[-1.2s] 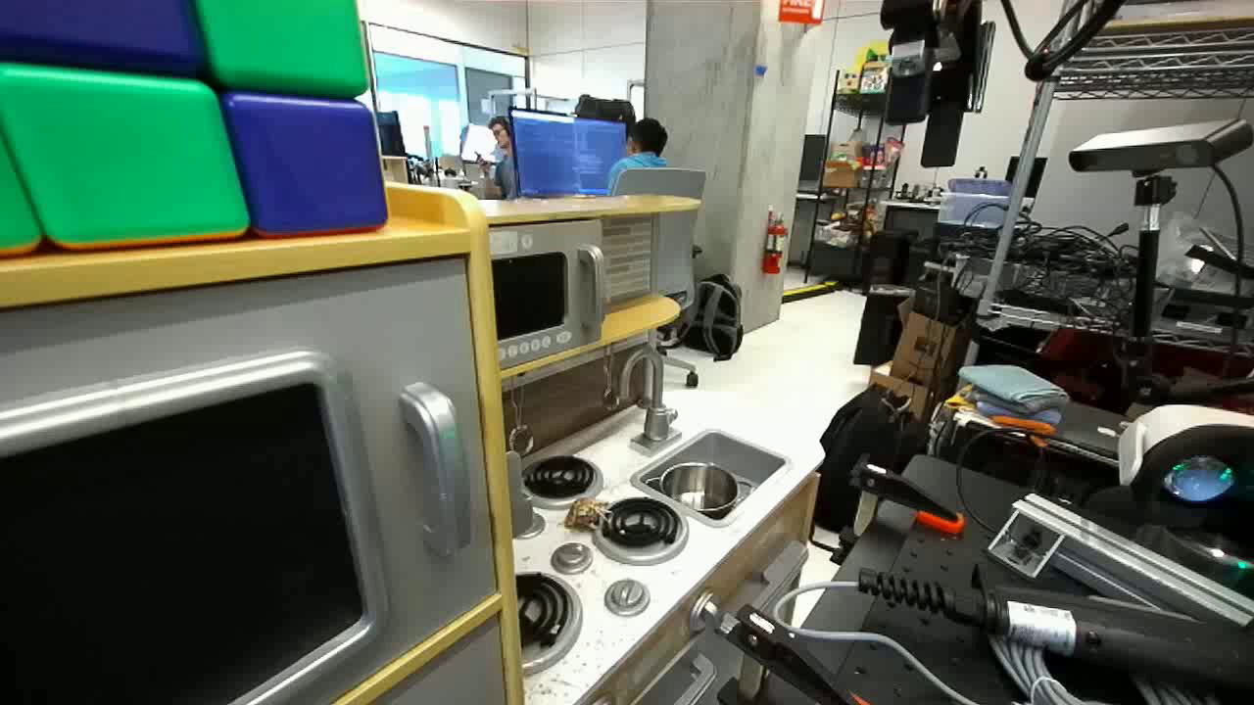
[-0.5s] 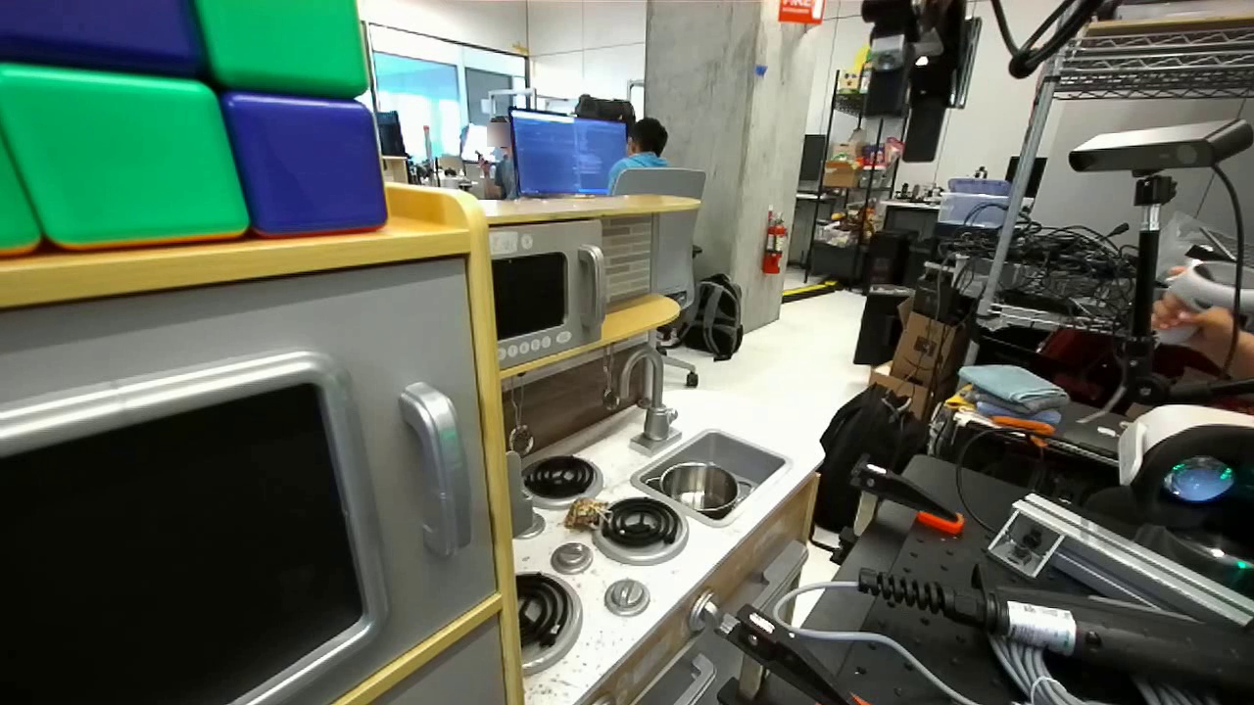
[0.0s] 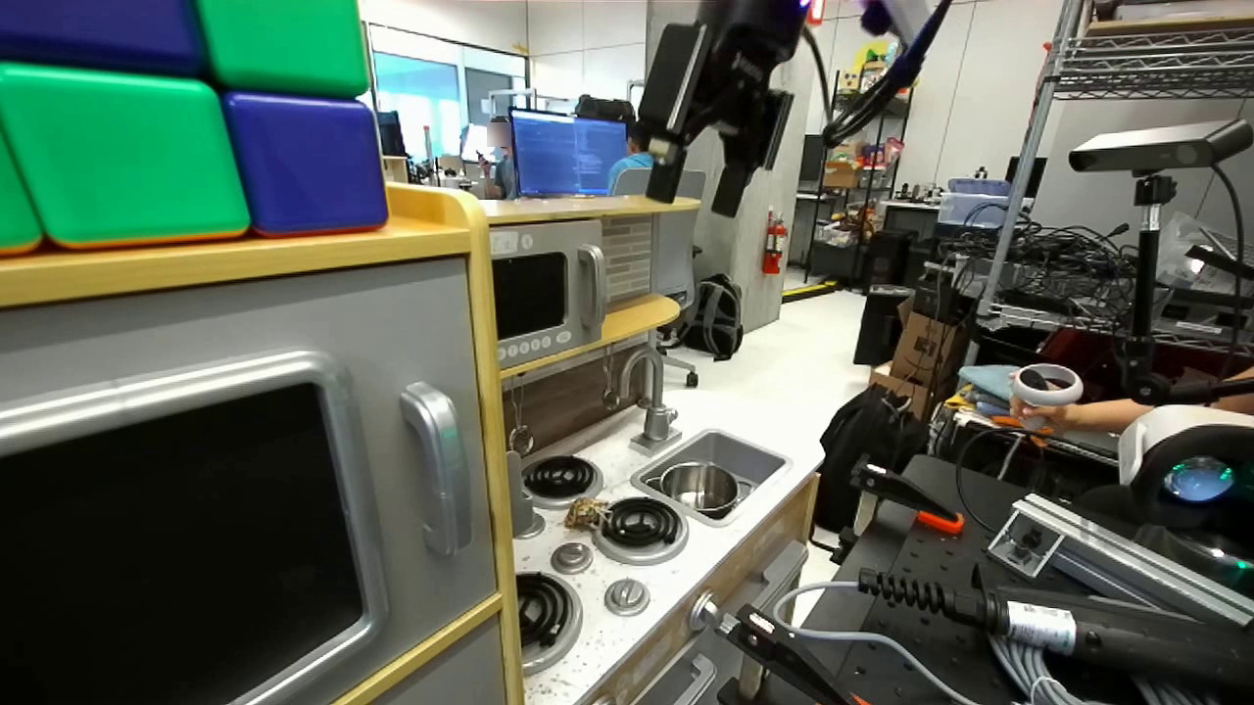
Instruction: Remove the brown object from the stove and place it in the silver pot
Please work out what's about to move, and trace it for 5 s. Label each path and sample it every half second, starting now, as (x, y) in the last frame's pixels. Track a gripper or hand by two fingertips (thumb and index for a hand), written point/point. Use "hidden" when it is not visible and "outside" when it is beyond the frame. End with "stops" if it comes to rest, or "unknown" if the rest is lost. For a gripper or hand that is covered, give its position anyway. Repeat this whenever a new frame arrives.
small brown toy: (586, 515) (586, 515) (586, 515) (586, 515) (586, 515) (585, 515) (576, 515) (562, 517) (560, 519) (561, 518) (606, 503)
human hand: (1037, 396)/(1013, 407) (1027, 432)/(1006, 450) (1170, 272)/(1136, 284) (1197, 344)/(1170, 361) outside (1131, 410)/(1109, 420) (1111, 415)/(1087, 427) (1107, 404)/(1085, 416) (1086, 415)/(1059, 427) (1089, 429)/(1066, 443) outside
gripper: (721, 216)/(662, 206) (649, 317)/(590, 328) (627, 352)/(571, 368) (663, 389)/(611, 414) (702, 453)/(655, 488) (675, 478)/(628, 512) (627, 484)/(577, 514) (606, 497)/(554, 526) (585, 483)/(531, 510) (583, 501)/(532, 529) (568, 513)/(545, 525)

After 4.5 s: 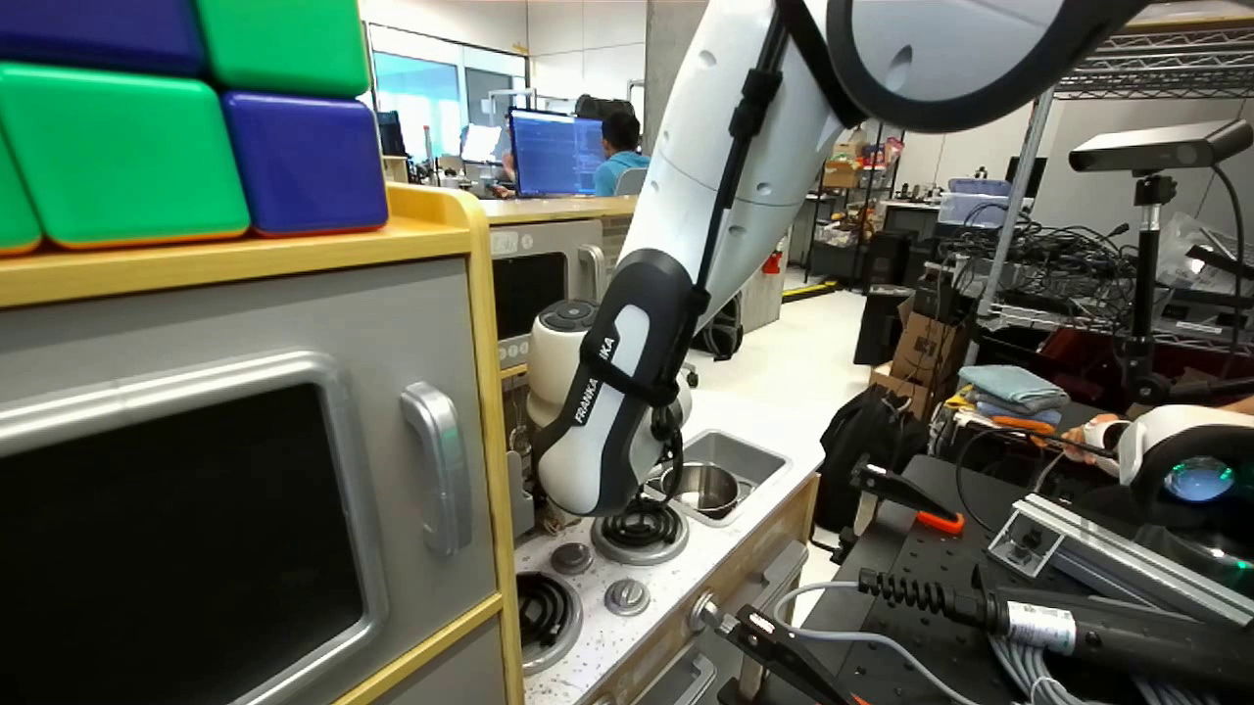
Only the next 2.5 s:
small brown toy: (558, 519) (603, 504) (648, 490) (686, 483) (703, 493) (705, 501)
human hand: (1089, 429)/(1066, 443) outside outside outside (1248, 341)/(1232, 358) outside
gripper: (583, 499)/(531, 528) (567, 514)/(542, 528) (640, 482)/(638, 483) (727, 478)/(722, 480) (733, 462)/(703, 476) (757, 438)/(709, 459)

